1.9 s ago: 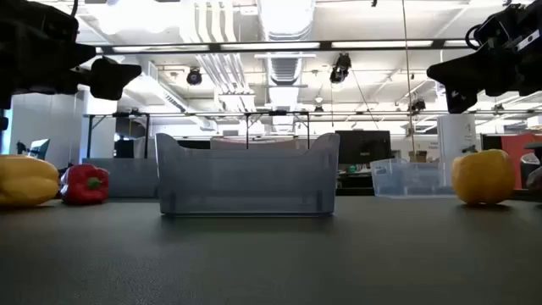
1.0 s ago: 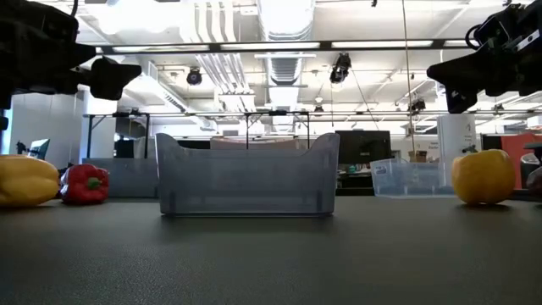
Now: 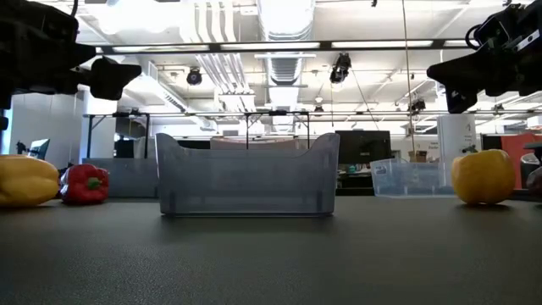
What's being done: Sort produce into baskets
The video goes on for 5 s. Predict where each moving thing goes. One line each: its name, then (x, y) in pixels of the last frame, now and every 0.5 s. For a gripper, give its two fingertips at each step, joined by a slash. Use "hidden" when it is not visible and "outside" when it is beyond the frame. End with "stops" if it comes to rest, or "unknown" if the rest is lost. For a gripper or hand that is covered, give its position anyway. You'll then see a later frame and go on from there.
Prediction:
yellow bell pepper: (483, 177) (483, 177) (483, 177) (483, 177) (483, 177) (483, 177) (483, 177) (483, 177) (484, 177) (471, 165) (437, 148)
right gripper: (427, 71)/(429, 75) (426, 71)/(429, 75) (426, 71)/(429, 75) (423, 42)/(427, 46) (423, 41)/(427, 45) (412, 23)/(417, 27) (372, 81)/(376, 81) (439, 115)/(436, 113) (476, 158)/(467, 155) (471, 174)/(460, 168) (432, 160)/(440, 153)

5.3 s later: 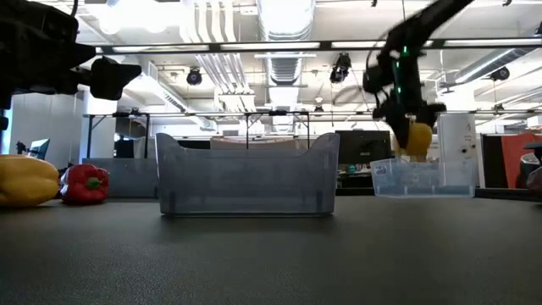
yellow bell pepper: (413, 139) (409, 166) (402, 176) stops
left gripper: (96, 52)/(141, 69) (96, 52)/(141, 69) (96, 52)/(141, 69) (96, 52)/(141, 69) (96, 52)/(141, 69) (86, 31)/(136, 42) (97, 0)/(143, 12) (134, 33)/(142, 59) (101, 107)/(76, 118) (45, 156)/(24, 149) (19, 175)/(11, 161)
right gripper: (402, 148)/(426, 142) (394, 170)/(422, 168) (386, 170)/(417, 168) (376, 141)/(399, 141) (340, 89)/(350, 102) (317, 72)/(321, 88) (299, 82)/(307, 92) (293, 90)/(299, 97) (299, 98)/(302, 102) (303, 109)/(306, 112) (305, 113)/(308, 117)

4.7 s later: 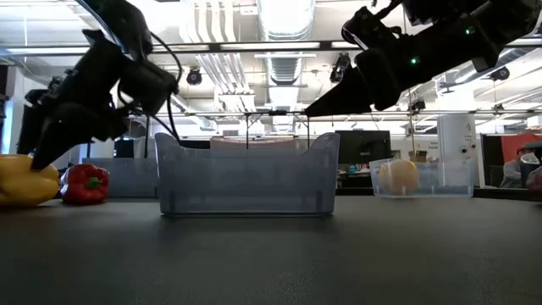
yellow bell pepper: (24, 180) (17, 180) (43, 177) (49, 180) (47, 181) (44, 181) (82, 173) (178, 143) hidden hidden hidden
left gripper: (36, 169)/(20, 161) (10, 179)/(7, 161) (57, 177)/(50, 166) (76, 161)/(54, 156) (61, 160)/(20, 151) (61, 186)/(5, 170) (95, 185)/(49, 169) (181, 152)/(155, 144) (196, 159)/(183, 153) (172, 174)/(165, 167) (141, 174)/(138, 166)
right gripper: (304, 112)/(307, 115) (306, 115)/(308, 118) (308, 117)/(310, 121) (311, 122)/(313, 126) (314, 127)/(316, 130) (319, 133)/(321, 136) (323, 124)/(325, 127) (332, 84)/(335, 87) (336, 75)/(338, 78) (338, 86)/(340, 90) (341, 102)/(343, 105)

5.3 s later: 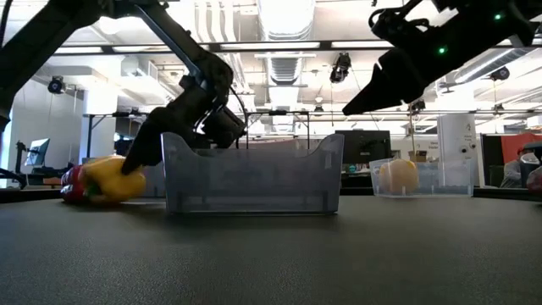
yellow bell pepper: (114, 179) (118, 180) (120, 180) (125, 180) hidden (285, 178) (290, 179) (293, 180) (295, 180) (298, 180) (327, 181)
left gripper: (124, 174)/(124, 166) (119, 143)/(110, 140) (102, 141)/(91, 140) (94, 160)/(87, 159) (149, 171)/(141, 168) (235, 172)/(226, 169) (249, 122)/(242, 123) (212, 70)/(208, 72) (193, 47)/(190, 49) (188, 30)/(185, 33) (185, 25)/(183, 28)
right gripper: (342, 111)/(345, 114) (335, 134)/(339, 137) (331, 142)/(334, 146) (329, 139)/(332, 143) (330, 125)/(333, 128) (333, 116)/(335, 119) (315, 116)/(318, 119) (286, 139)/(290, 139) (282, 166)/(285, 163) (293, 188)/(295, 181) (303, 158)/(306, 156)

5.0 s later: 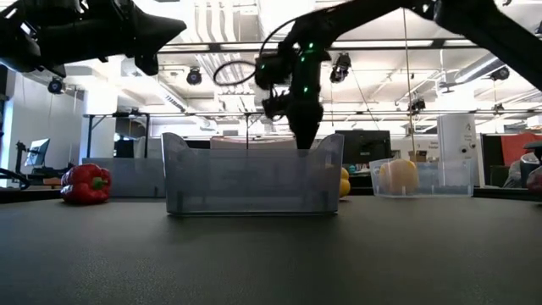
yellow bell pepper: (327, 181) (329, 181) (340, 174) (383, 137) (420, 127) (433, 152) (429, 168) (429, 177) stops
left gripper: (185, 25)/(183, 28) (188, 30)/(186, 33) (190, 33)/(188, 37) (189, 31)/(187, 34) (189, 30)/(187, 33) (187, 24)/(184, 28) (182, 15)/(180, 18) (184, 16)/(182, 21) (188, 26)/(186, 30) (192, 35)/(190, 39) (188, 30)/(185, 34)
right gripper: (303, 158)/(306, 156) (312, 176)/(326, 176) (330, 183)/(349, 183) (387, 144)/(380, 143) (430, 129)/(409, 130) (440, 146)/(425, 154) (434, 151)/(419, 164) (444, 146)/(423, 158) (470, 135)/(448, 139) (495, 125)/(473, 120) (540, 136)/(531, 134)

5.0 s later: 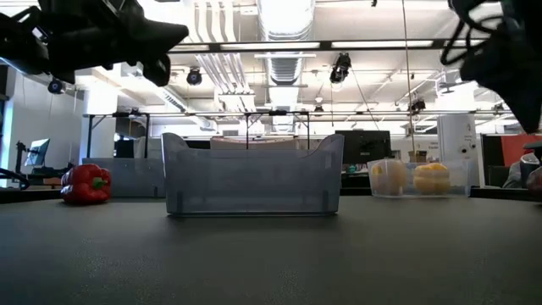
red bell pepper: hidden hidden hidden (525, 162) (423, 77) (313, 87) (280, 121) (261, 151) (244, 176) stops
translucent grey bin: (252, 176) (252, 176) (252, 176) (252, 176) (252, 176) (252, 176) (252, 176) (260, 172) (268, 169) (270, 177) (270, 177)
left gripper: (188, 30)/(185, 34) (190, 36)/(187, 40) (189, 32)/(186, 36) (188, 26)/(185, 30) (188, 22)/(185, 27) (183, 4)/(180, 5) (169, 0)/(167, 0) (166, 0)/(164, 0) (165, 0)/(164, 0) (173, 13)/(171, 14) (196, 66)/(194, 69)
right gripper: (540, 136)/(531, 134) (540, 182)/(540, 178) (540, 185)/(540, 178) (530, 175)/(521, 166) (432, 82)/(419, 77) (320, 80)/(309, 85) (283, 102)/(284, 123) (271, 122)/(285, 147) (259, 128)/(282, 152) (257, 74)/(273, 94) (294, 33)/(307, 48)

